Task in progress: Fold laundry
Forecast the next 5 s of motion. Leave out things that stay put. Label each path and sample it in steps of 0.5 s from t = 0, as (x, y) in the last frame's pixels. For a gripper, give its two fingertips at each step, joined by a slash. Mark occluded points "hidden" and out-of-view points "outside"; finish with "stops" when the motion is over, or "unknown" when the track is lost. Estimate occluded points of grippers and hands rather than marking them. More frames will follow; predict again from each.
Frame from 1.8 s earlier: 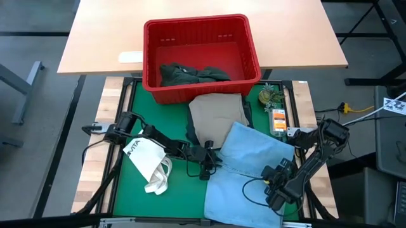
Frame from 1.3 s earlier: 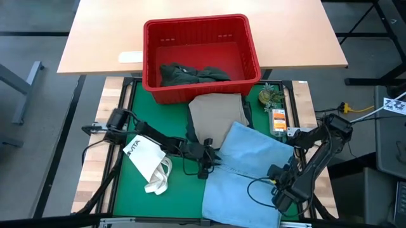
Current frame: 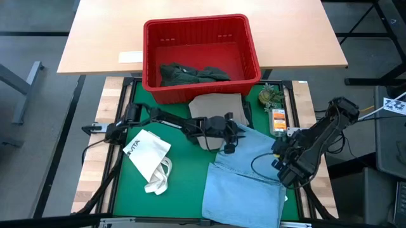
left gripper: (244, 130)/(245, 137) (239, 137)/(239, 144) (234, 143)/(234, 151) (229, 149)/(228, 158) (225, 155)/(223, 165) (221, 162)/(221, 171) (217, 169)/(219, 178) (214, 175)/(218, 183) stops
right gripper: (275, 155)/(284, 158) (273, 159)/(281, 163) (270, 164)/(279, 168) (268, 169)/(277, 173) (265, 174)/(274, 178) (260, 182)/(269, 182) (255, 190)/(263, 187) (248, 203)/(256, 197) (248, 213)/(257, 207) (249, 212)/(257, 208) (255, 222)/(263, 218)

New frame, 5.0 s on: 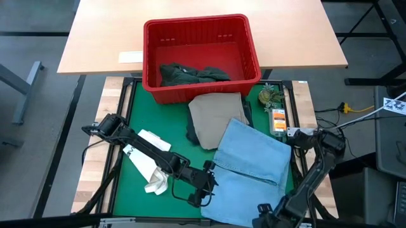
light blue jeans: (246, 175) (246, 175) (246, 175) (247, 174) (247, 171) (247, 171) (247, 171) (242, 169) stops
left gripper: (213, 175)/(218, 184) (213, 175)/(218, 184) (213, 175)/(218, 184) (214, 175)/(219, 184) (214, 174)/(219, 183) (213, 175)/(218, 185) (207, 181)/(213, 191) (195, 188)/(200, 196) (188, 191)/(195, 197) (188, 194)/(195, 200) (191, 197)/(196, 201)
right gripper: (255, 222)/(263, 218) (256, 220)/(265, 219) (256, 219)/(265, 219) (258, 214)/(266, 215) (260, 206)/(266, 206) (260, 204)/(265, 204) (257, 203)/(262, 204) (247, 200)/(252, 200) (243, 200)/(247, 200) stops

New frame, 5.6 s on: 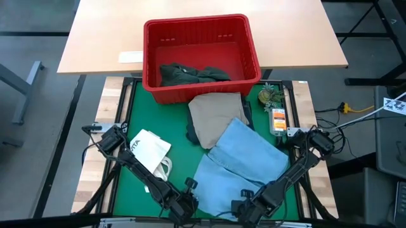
light blue jeans: (240, 172) (242, 177) (246, 174) (248, 168) (250, 162) (252, 158) (253, 156) stops
left gripper: (196, 199)/(198, 202) (200, 201)/(202, 204) (207, 187)/(209, 189) (217, 167)/(219, 169) (227, 147)/(228, 149) (233, 134)/(234, 136) (233, 131)/(233, 133) (235, 129)/(237, 132) (235, 126)/(237, 129) (240, 136)/(240, 139) (235, 153)/(236, 156)
right gripper: (241, 206)/(244, 206) (247, 210)/(249, 210) (260, 199)/(263, 199) (268, 187)/(270, 187) (275, 174)/(278, 175) (280, 164)/(282, 166) (279, 161)/(282, 163) (280, 161)/(283, 162) (282, 160)/(284, 161) (280, 163)/(282, 165) (273, 165)/(275, 167)

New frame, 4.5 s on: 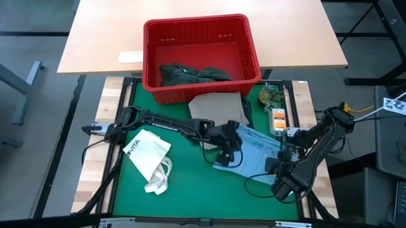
left gripper: (240, 136)/(240, 139) (235, 153)/(236, 156) (238, 147)/(239, 150) (239, 147)/(239, 150) (236, 154)/(237, 157) (232, 157)/(233, 160) (236, 145)/(236, 148) (242, 130)/(243, 133) (243, 122)/(243, 125) stops
right gripper: (280, 163)/(282, 165) (273, 165)/(275, 167) (276, 162)/(278, 164) (276, 164)/(278, 165) (272, 168)/(274, 169) (267, 171)/(270, 172) (269, 167)/(272, 169) (275, 160)/(277, 161) (280, 146)/(282, 147) stops

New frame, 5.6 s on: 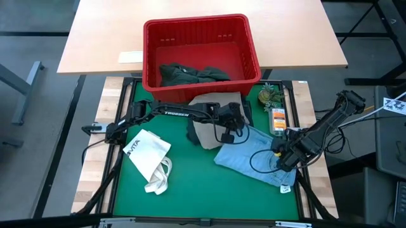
light blue jeans: (256, 157) (256, 157) (256, 156) (256, 156) (256, 156) (255, 158) (252, 165) (250, 171) stops
left gripper: (243, 123)/(243, 128) (243, 120)/(242, 128) (243, 122)/(242, 131) (244, 129)/(244, 138) (236, 156)/(235, 165) (231, 157)/(228, 165) (227, 164)/(225, 172) (224, 172)/(226, 179) (221, 175)/(226, 182) stops
right gripper: (278, 146)/(282, 148) (277, 144)/(283, 148) (277, 144)/(284, 147) (278, 143)/(285, 147) (268, 155)/(276, 158) (259, 164)/(267, 168) (254, 172)/(262, 175) (251, 178)/(258, 179) (248, 180)/(256, 181) stops

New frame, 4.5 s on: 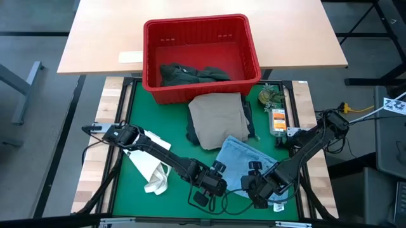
right gripper: (248, 180)/(256, 181) (248, 182)/(256, 183) (249, 185)/(256, 186) (253, 190)/(261, 191) (259, 199)/(268, 199) (258, 198)/(267, 199) (256, 196)/(264, 197) (256, 198)/(264, 199) (260, 198)/(269, 199) (261, 197)/(269, 197) (260, 195)/(269, 195)

